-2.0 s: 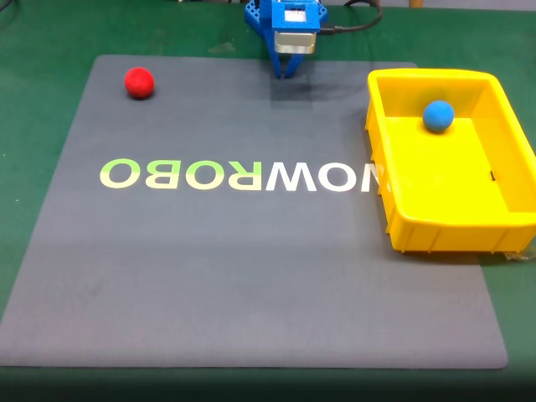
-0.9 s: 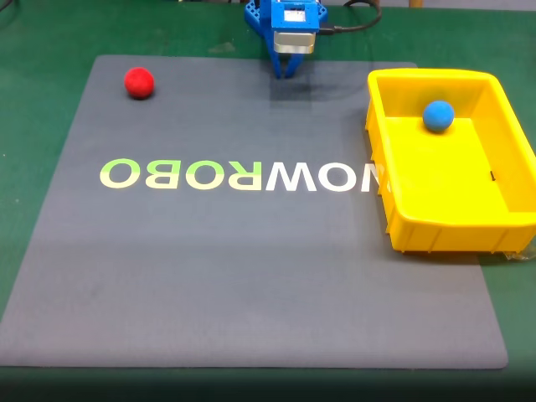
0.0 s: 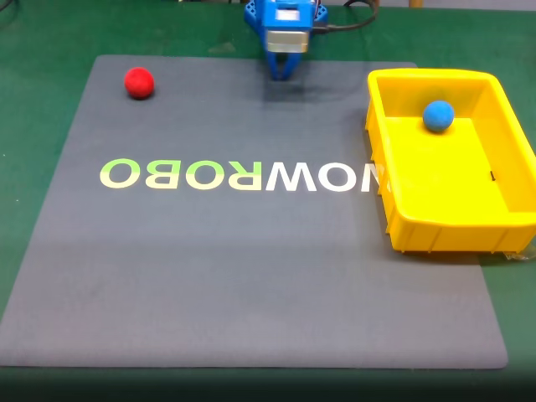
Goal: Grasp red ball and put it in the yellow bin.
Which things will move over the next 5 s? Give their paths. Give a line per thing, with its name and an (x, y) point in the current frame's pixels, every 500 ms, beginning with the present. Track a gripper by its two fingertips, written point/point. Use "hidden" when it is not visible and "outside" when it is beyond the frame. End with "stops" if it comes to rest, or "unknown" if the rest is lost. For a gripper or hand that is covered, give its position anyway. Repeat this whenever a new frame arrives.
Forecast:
red ball: (139, 83) (139, 83) (139, 83) (139, 83) (139, 83) (139, 83) (139, 83) (139, 83) (138, 82) (126, 73) (124, 50)
blue gripper: (276, 80)/(284, 80) (228, 59)/(251, 73) (181, 38)/(218, 66) (155, 36)/(199, 68) (143, 45)/(189, 76) (131, 56)/(179, 86) (122, 68)/(170, 98) (120, 81)/(168, 107) (119, 85)/(159, 107) (111, 80)/(128, 93) (108, 58)/(127, 71)

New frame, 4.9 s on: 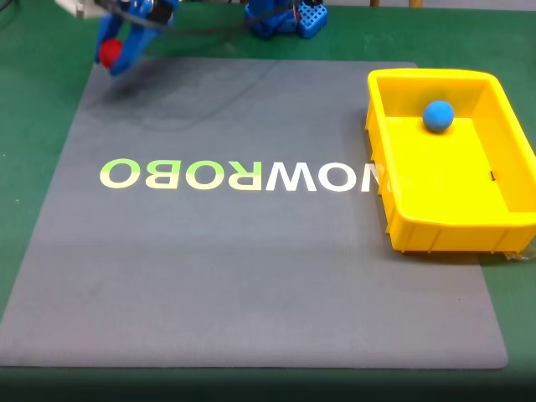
red ball: (113, 54) (170, 31) (319, 57) (439, 88) (481, 120) (473, 144) (465, 168) (476, 164) stops
blue gripper: (97, 62)/(114, 75) (152, 41)/(178, 52) (308, 73)/(338, 73) (434, 108)/(463, 100) (484, 131)/(512, 115) (487, 127)/(524, 97) (491, 123)/(534, 79) (372, 8)/(405, 0) (312, 38)/(322, 33) (289, 80)/(297, 78) (284, 83)/(292, 82)

